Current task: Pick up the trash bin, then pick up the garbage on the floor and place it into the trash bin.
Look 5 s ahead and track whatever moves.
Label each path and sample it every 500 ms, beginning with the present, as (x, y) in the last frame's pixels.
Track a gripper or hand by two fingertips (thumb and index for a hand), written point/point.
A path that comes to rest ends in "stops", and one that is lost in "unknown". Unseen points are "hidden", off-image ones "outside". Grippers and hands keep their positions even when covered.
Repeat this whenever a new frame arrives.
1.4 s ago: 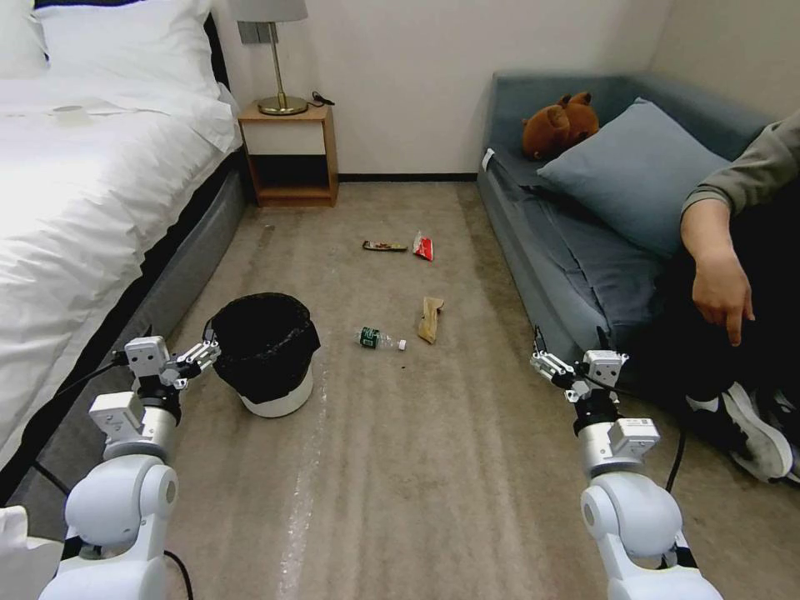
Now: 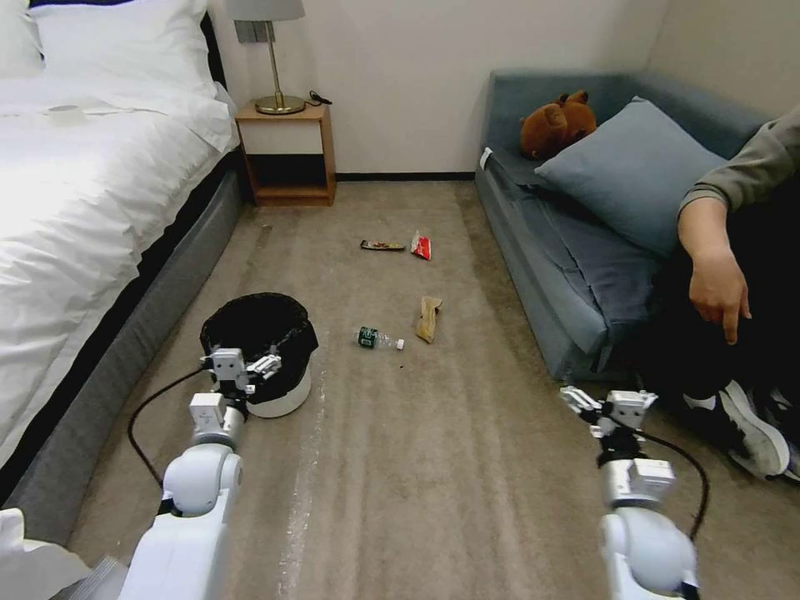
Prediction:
white trash bin with black liner: (262, 354) (262, 354) (262, 354) (262, 354) (262, 354) (262, 354) (262, 354) (262, 354) (261, 364) (241, 372) (236, 384)
robot's left gripper: (216, 343)/(268, 342) (224, 343)/(280, 344) (164, 385)/(218, 360) (187, 383)/(222, 345) (190, 387)/(220, 350) (215, 367)/(237, 334) (213, 380)/(237, 347) (225, 371)/(234, 357) (220, 373)/(221, 371) (177, 378)/(179, 376) (171, 375)/(174, 374)
robot's right gripper: (635, 364)/(574, 361) (585, 347)/(526, 349) (548, 355)/(492, 366) (545, 368)/(489, 379) (530, 375)/(474, 388) (525, 385)/(468, 400) (525, 393)/(469, 411) (525, 404)/(469, 422) (528, 393)/(471, 412) (544, 382)/(487, 392) (559, 372)/(501, 374)

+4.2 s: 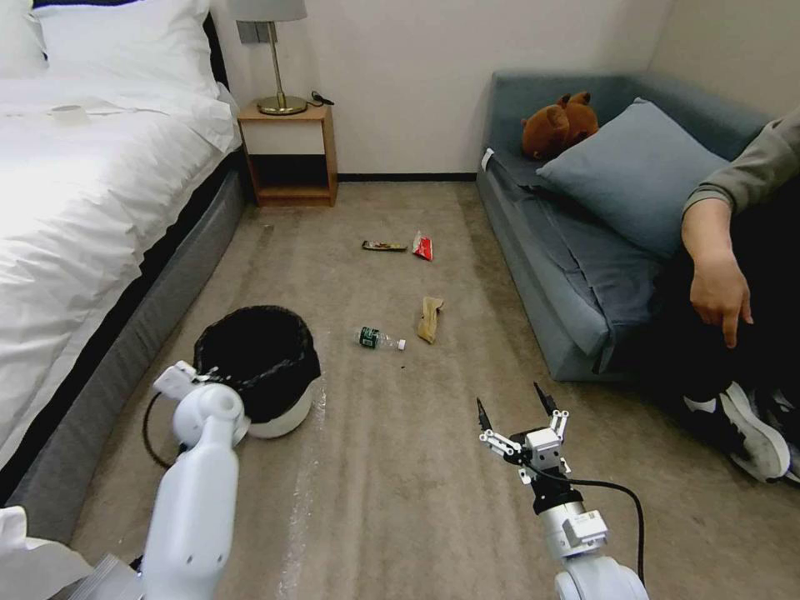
white trash bin with black liner: (259, 370) (230, 374) (240, 390) (249, 403) (253, 399) (256, 399) (253, 398) (251, 398) (250, 399) (248, 397) (243, 392)
clear plastic bottle with green label: (380, 340) (380, 340) (380, 340) (380, 340) (380, 340) (380, 340) (380, 348) (379, 360) (379, 374) (379, 389) (377, 405)
brown paper wrapper: (430, 320) (430, 320) (430, 320) (430, 320) (430, 320) (430, 320) (432, 327) (433, 338) (435, 350) (437, 363) (438, 378)
human hand: (751, 322)/(730, 349) (751, 322)/(726, 351) (751, 321)/(727, 351) (760, 317)/(740, 341) (798, 304)/(791, 307) outside outside outside outside outside outside
robot's left gripper: (210, 380)/(211, 378) (166, 369)/(168, 367) (181, 386)/(184, 385) (186, 383)/(189, 382) (188, 383)/(191, 382) (192, 383)/(195, 382) (190, 383)/(193, 382) (188, 383)/(191, 382) (187, 383)/(190, 382) (183, 382)/(186, 381) (178, 378)/(181, 377)
robot's right gripper: (535, 387)/(478, 403) (550, 375)/(492, 382) (576, 369)/(516, 370) (590, 366)/(528, 367) (590, 370)/(528, 372) (591, 373)/(530, 377) (590, 377)/(530, 380) stops

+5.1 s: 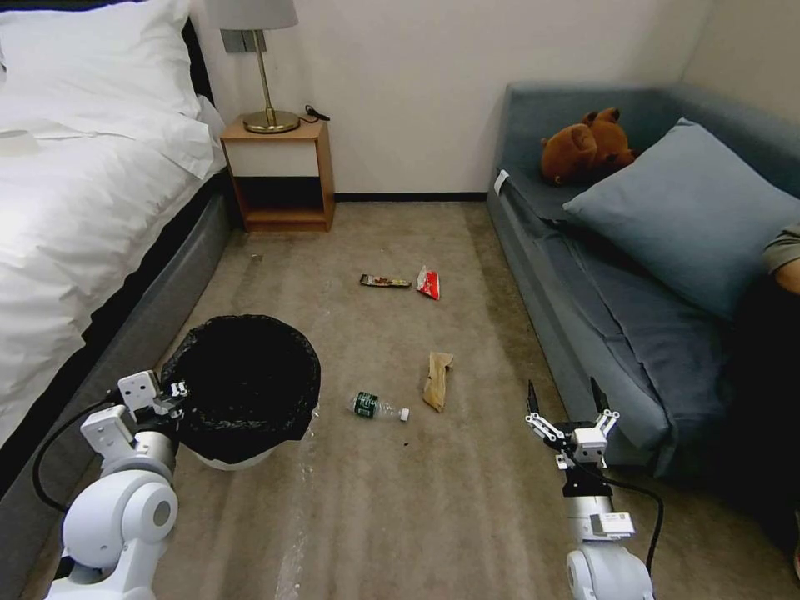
clear plastic bottle with green label: (376, 408) (375, 425) (373, 445) (372, 469) (371, 495) (369, 511) stops
brown paper wrapper: (438, 381) (438, 397) (439, 414) (441, 435) (442, 458) (442, 471) stops
robot's right gripper: (591, 381)/(531, 385) (590, 383)/(531, 387) (591, 385)/(531, 389) (597, 386)/(537, 389) (592, 384)/(532, 389) (572, 366)/(512, 378) (453, 373)/(417, 411) (385, 454)/(367, 501) (354, 480)/(336, 525) (373, 487)/(359, 531) (367, 497)/(360, 518)

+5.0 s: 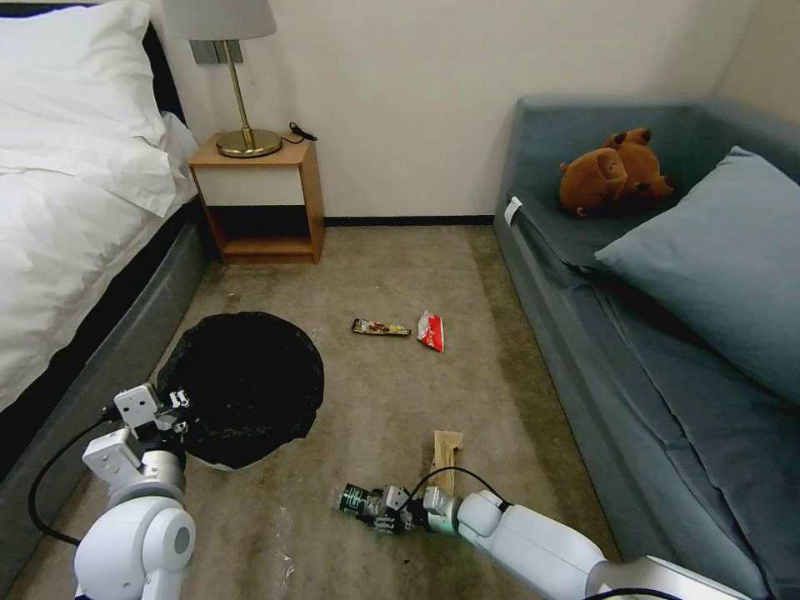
white trash bin with black liner: (241, 390) (241, 389) (240, 388) (243, 384) (251, 380) (257, 378) (264, 379) stops
clear plastic bottle with green label: (368, 506) (368, 465) (369, 424) (376, 375) (365, 326) (306, 315) (268, 327) (270, 350) (269, 391) (266, 400) (265, 401)
robot's left gripper: (172, 383)/(175, 382) (171, 384)/(174, 383) (175, 383)/(178, 382) (175, 375)/(178, 374) (187, 375)/(190, 374) (196, 369)/(199, 368) (203, 371)/(205, 370) stops
robot's right gripper: (367, 497)/(360, 518) (356, 495)/(352, 506) (363, 428)/(357, 437) (376, 368)/(368, 374) (371, 326)/(361, 332) (303, 306)/(293, 313) (269, 329)/(258, 337) (273, 346)/(263, 355) (280, 348)/(249, 377) (286, 334)/(249, 369) (306, 253)/(260, 281)

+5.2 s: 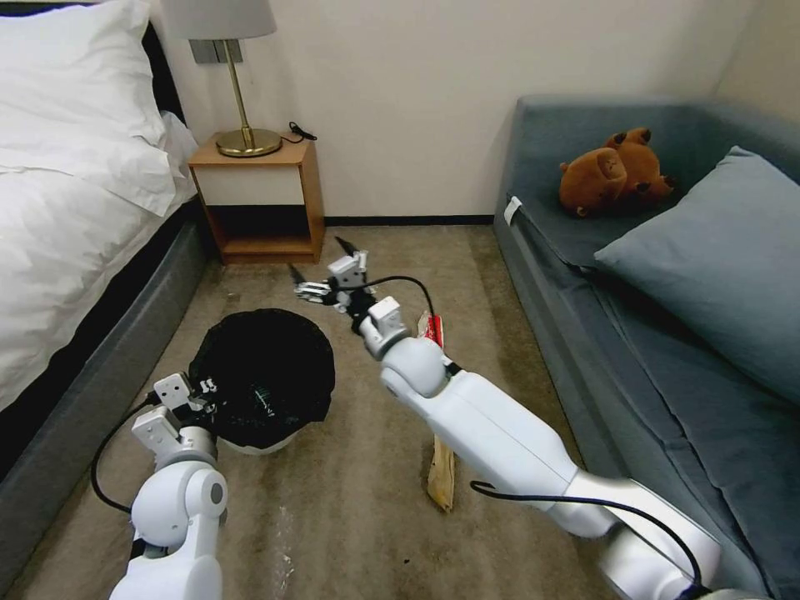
clear plastic bottle with green label: (265, 401) (269, 396) (278, 393) (278, 393) (275, 394) stops
brown paper wrapper: (442, 471) (442, 471) (442, 471) (442, 471) (442, 471) (442, 471) (442, 472) (442, 474) (442, 472) (438, 445) (412, 380)
robot's left gripper: (202, 374)/(204, 373) (207, 370)/(209, 369) (216, 364)/(219, 363) (217, 367)/(220, 366) (213, 368)/(215, 367) (211, 372)/(213, 371) stops
robot's right gripper: (328, 241)/(281, 268) (398, 270)/(352, 287) (442, 341)/(401, 348) (459, 392)/(419, 398) (459, 427)/(421, 435) (458, 444)/(420, 452) (457, 447)/(425, 454) (447, 449)/(436, 450) (442, 448)/(442, 449) (443, 438)/(443, 438) (419, 347)/(418, 347)

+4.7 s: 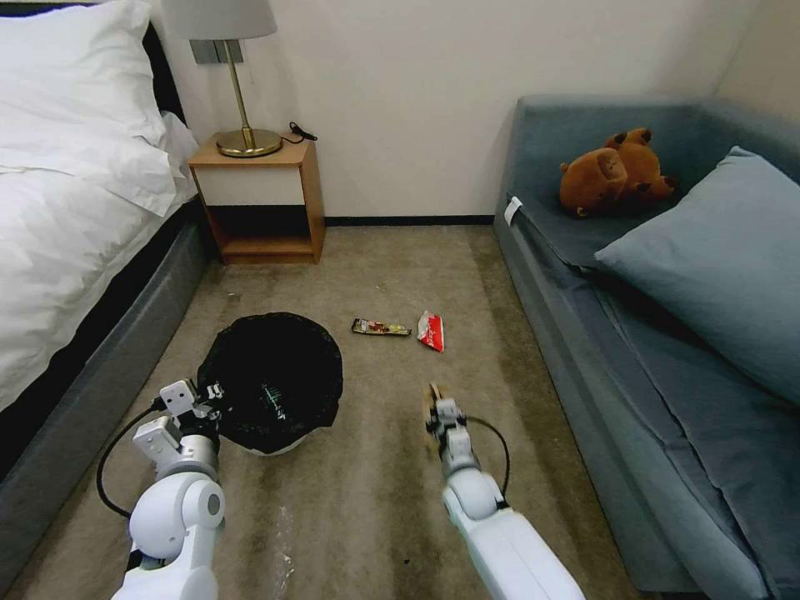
white trash bin with black liner: (270, 382) (269, 380) (269, 377) (272, 377) (275, 376) (277, 376) (279, 374) (277, 374) (276, 373) stops
brown paper wrapper: (435, 421) (393, 344) (353, 288) (327, 314) (300, 340) (303, 351) (297, 361) (292, 377) (293, 383) stops
robot's left gripper: (211, 377)/(214, 376) (209, 376)/(212, 374) (210, 371)/(213, 370) (218, 366)/(220, 365) (217, 368)/(220, 367) (221, 367)/(224, 366) (221, 367)/(224, 366) (219, 364)/(221, 363) (218, 360)/(220, 358) (217, 361)/(219, 360) (225, 360)/(227, 359)
robot's right gripper: (438, 405)/(438, 405) (395, 307)/(395, 308) (353, 251)/(353, 251) (292, 263)/(292, 263) (296, 314)/(296, 314) (304, 335)/(303, 335) (312, 329)/(287, 343) (318, 295)/(269, 317) (373, 243)/(318, 251) (466, 299)/(416, 299) (484, 344)/(435, 346)

